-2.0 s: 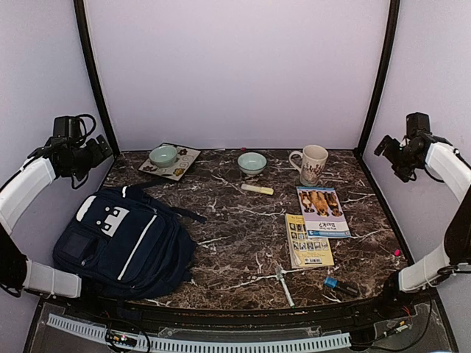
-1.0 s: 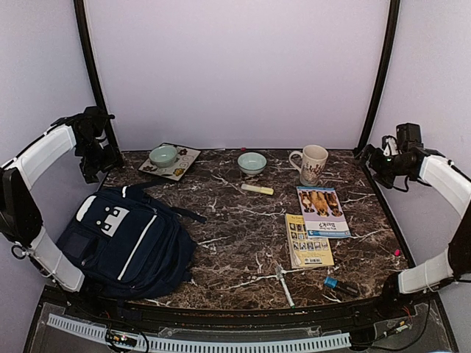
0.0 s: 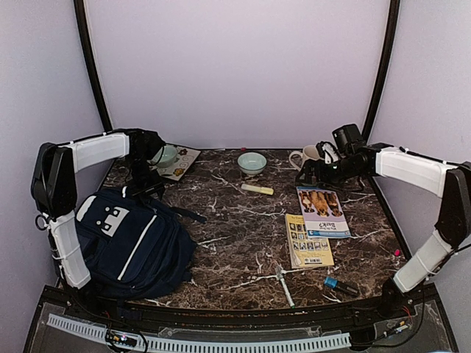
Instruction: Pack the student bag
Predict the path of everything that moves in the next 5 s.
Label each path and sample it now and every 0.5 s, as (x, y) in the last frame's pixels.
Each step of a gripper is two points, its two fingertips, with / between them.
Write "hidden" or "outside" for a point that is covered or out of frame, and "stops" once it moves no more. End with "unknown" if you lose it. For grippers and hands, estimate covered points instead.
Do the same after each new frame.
navy backpack: (124, 242) (128, 242) (133, 242) (141, 242) (143, 242) (144, 242) (145, 242) (146, 242) stops
robot's left gripper: (146, 207)/(161, 200) (156, 207)/(161, 205) (169, 207)/(171, 207) (179, 200)/(193, 197) (167, 199)/(181, 198) (167, 201)/(179, 201) (179, 196)/(188, 198) (185, 194)/(194, 196) (185, 197)/(204, 195) (180, 213)/(198, 210) (188, 217)/(190, 216)
robot's right gripper: (296, 179)/(318, 186) (286, 180)/(309, 186) (285, 184)/(309, 189) (285, 187)/(309, 191) (249, 186)/(274, 182) (233, 196)/(259, 189) (254, 203)/(282, 197) (270, 209)/(299, 204) (275, 213)/(304, 206) (277, 221)/(305, 210) (278, 224)/(305, 212)

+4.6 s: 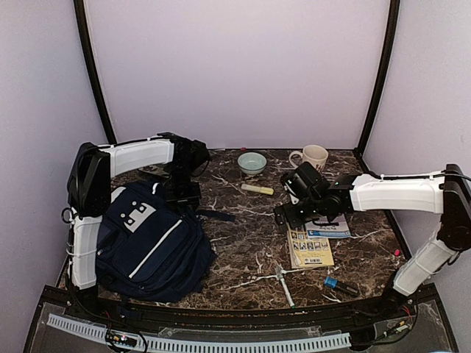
navy backpack: (146, 242) (150, 243) (154, 244) (156, 244) (158, 244) (158, 243) (159, 242) (159, 239) stops
robot's left gripper: (183, 216)/(194, 214) (190, 216)/(192, 216) (199, 215)/(200, 215) (205, 215)/(206, 215) (206, 213)/(207, 213) (206, 210)/(207, 210) (206, 209)/(207, 209) (205, 204)/(206, 204) (199, 200)/(200, 200) (196, 200)/(204, 199) (196, 202)/(211, 204)
robot's right gripper: (277, 220)/(304, 209) (276, 221)/(302, 209) (257, 222)/(276, 201) (237, 237)/(245, 211) (223, 239)/(229, 221) (215, 232)/(219, 222) (218, 233)/(219, 231) (220, 228)/(220, 227) (223, 238)/(223, 237) (226, 237)/(227, 236) (229, 236)/(229, 235)

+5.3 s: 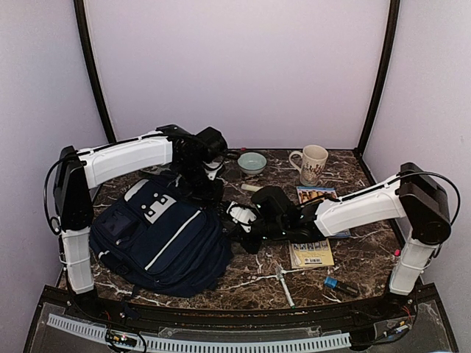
navy backpack: (161, 237) (163, 237) (166, 235) (166, 231) (169, 234) (173, 236) (176, 239) (180, 243) stops
robot's left gripper: (206, 208)/(220, 210) (218, 219)/(219, 219) (216, 211)/(217, 211) (214, 202)/(215, 202) (218, 202)/(221, 201) (207, 203)/(225, 201) (220, 221)/(240, 220) (238, 238)/(247, 238) (246, 234)/(247, 234) (245, 235)/(246, 235) (243, 232)/(244, 232)
robot's right gripper: (229, 236)/(230, 235) (232, 237)/(233, 236) (233, 235)/(233, 234) (230, 239)/(230, 238) (237, 243)/(238, 242) (244, 250)/(244, 250) (249, 254)/(249, 253) (253, 256)/(253, 255) (248, 267)/(248, 266) (241, 286)/(242, 285) (241, 284)/(242, 283)

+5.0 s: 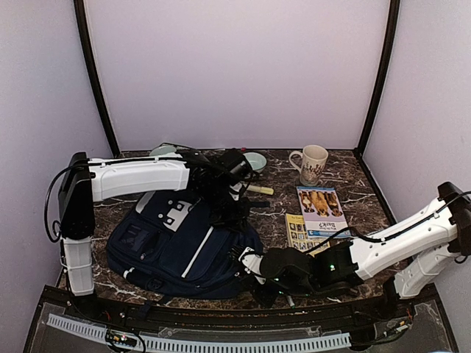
navy backpack: (183, 243) (184, 241) (192, 248) (197, 252) (198, 253) (199, 254) (199, 254) (197, 253) (193, 250) (187, 245) (185, 242)
robot's left gripper: (243, 231)/(244, 231) (244, 223)/(244, 222) (244, 212)/(245, 212) (234, 214)/(252, 209) (256, 244)/(271, 245) (259, 255)/(274, 258) (265, 264)/(272, 265) (264, 256)/(265, 257) (255, 238)/(256, 239) (242, 231)/(243, 231) (235, 224)/(236, 224)
robot's right gripper: (241, 283)/(242, 283) (233, 288)/(234, 287) (243, 285)/(244, 285) (267, 284)/(267, 283) (268, 283)/(268, 282) (267, 285)/(267, 284) (266, 284)/(266, 283) (257, 282)/(258, 281) (239, 284)/(239, 284) (223, 286)/(223, 285) (215, 291)/(216, 291)

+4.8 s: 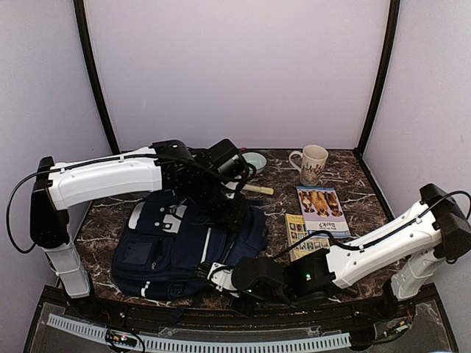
navy backpack: (185, 244) (183, 238) (183, 236) (178, 238) (172, 240) (170, 244) stops
yellow paperback book: (308, 240) (308, 240) (308, 240) (308, 240) (308, 240) (308, 240) (308, 240) (308, 240) (308, 240) (302, 240) (287, 229)
robot's left gripper: (239, 229)/(240, 229) (230, 216)/(231, 216) (230, 211)/(231, 211) (230, 216)/(231, 216) (216, 229)/(217, 229) (209, 241)/(216, 242) (213, 236)/(231, 239) (212, 235)/(229, 238) (211, 237)/(228, 240) (202, 239)/(219, 241) (202, 224)/(229, 226)
robot's right gripper: (217, 292)/(217, 291) (210, 291)/(211, 290) (206, 291)/(206, 290) (210, 295)/(215, 281) (242, 272)/(262, 247) (295, 214)/(321, 208) (307, 229)/(330, 229) (295, 247)/(318, 244) (287, 258)/(300, 254) (293, 256)/(293, 256) (284, 236)/(284, 236)

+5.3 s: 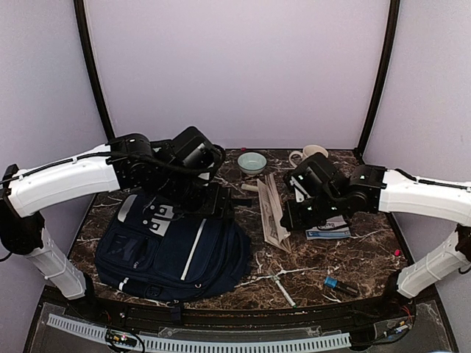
yellow paperback book: (274, 213) (271, 191) (263, 175) (252, 174) (253, 176) (250, 166) (247, 149) (250, 125) (248, 117) (245, 117) (242, 120)
robot's left gripper: (207, 213)/(234, 214) (210, 177)/(232, 166) (232, 166)/(253, 153) (242, 164)/(263, 151) (247, 160)/(257, 155) (243, 164)/(244, 163) (231, 131)/(232, 130) (229, 111)/(230, 109) (228, 105)/(228, 103) (224, 106)/(225, 104) (216, 130)/(218, 120)
robot's right gripper: (282, 223)/(282, 223) (282, 201)/(283, 201) (272, 185)/(272, 185) (257, 187)/(257, 187) (251, 192)/(251, 192) (246, 190)/(274, 188) (283, 154)/(305, 175) (286, 138)/(291, 169) (278, 126)/(276, 143) (277, 123)/(277, 124) (275, 131)/(275, 132)

